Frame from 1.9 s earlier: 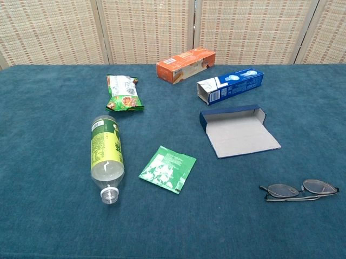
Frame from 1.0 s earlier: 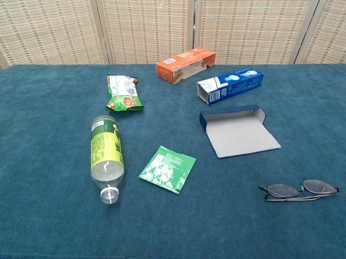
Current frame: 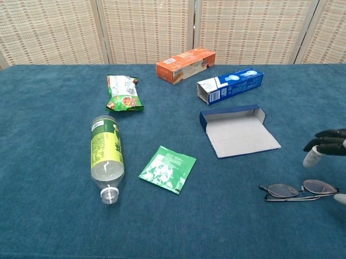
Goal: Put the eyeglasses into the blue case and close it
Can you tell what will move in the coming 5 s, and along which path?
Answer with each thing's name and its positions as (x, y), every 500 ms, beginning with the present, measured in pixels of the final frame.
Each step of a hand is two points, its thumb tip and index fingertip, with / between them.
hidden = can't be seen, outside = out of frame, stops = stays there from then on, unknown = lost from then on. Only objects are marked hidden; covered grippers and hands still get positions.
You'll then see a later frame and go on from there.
eyeglasses: (300, 190) (300, 190) (298, 186) (287, 151) (263, 129) (241, 123) (239, 127) (237, 127) (236, 125) (239, 127) (238, 123)
right robot hand: (335, 197)/(307, 165) (308, 199)/(290, 179) (298, 187)/(291, 184) (288, 150)/(282, 151) (265, 127)/(260, 128) (247, 124)/(233, 108) (244, 128)/(221, 95) (237, 127)/(218, 90) (233, 125)/(217, 88) (242, 126)/(224, 87) (241, 123)/(227, 83)

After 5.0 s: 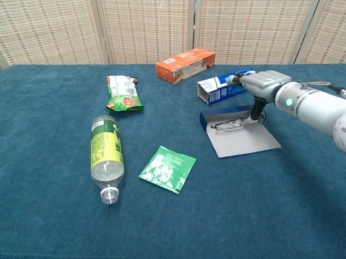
eyeglasses: (238, 123) (230, 118) (229, 119) (231, 120) (231, 122) (231, 122) (231, 121) stops
right robot hand: (241, 123)/(228, 83) (232, 119)/(216, 81) (230, 119)/(215, 81) (234, 121)/(218, 81) (232, 113)/(217, 69) (240, 117)/(222, 74) (242, 119)/(226, 78) (239, 119)/(223, 77) (256, 130)/(231, 84) (269, 144)/(241, 96) (271, 149)/(244, 101)

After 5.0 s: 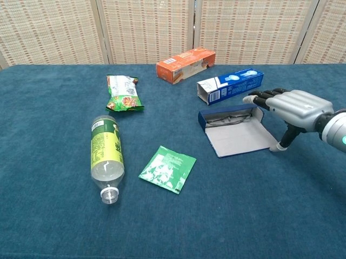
eyeglasses: (229, 119) (229, 119) (225, 118) (217, 114) (210, 110) (207, 108) (207, 108) (207, 108) (207, 109) (222, 118) (253, 137)
dark blue glasses case: (237, 129) (237, 129) (233, 126) (223, 120) (213, 113) (210, 110) (209, 110) (209, 110) (210, 109) (227, 117) (258, 135)
right robot hand: (271, 149)/(244, 101) (270, 149)/(244, 103) (267, 142)/(242, 97) (255, 134)/(233, 90) (245, 125)/(225, 82) (234, 118)/(217, 80) (228, 122)/(219, 99) (227, 121)/(224, 111) (227, 119)/(228, 114) (247, 124)/(248, 119) (284, 139)/(287, 134)

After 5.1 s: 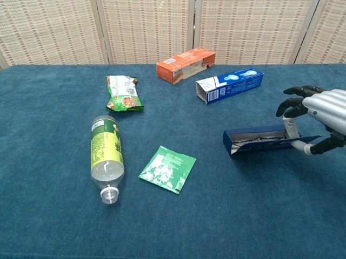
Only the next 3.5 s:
dark blue glasses case: (265, 139) (262, 137) (260, 138) (260, 139) (259, 138) (252, 135) (250, 133) (250, 133)
right robot hand: (292, 142)/(295, 138) (281, 135)/(271, 118) (274, 132)/(252, 91) (277, 133)/(256, 90) (282, 139)/(258, 96) (267, 139)/(250, 112) (270, 135)/(251, 99) outside

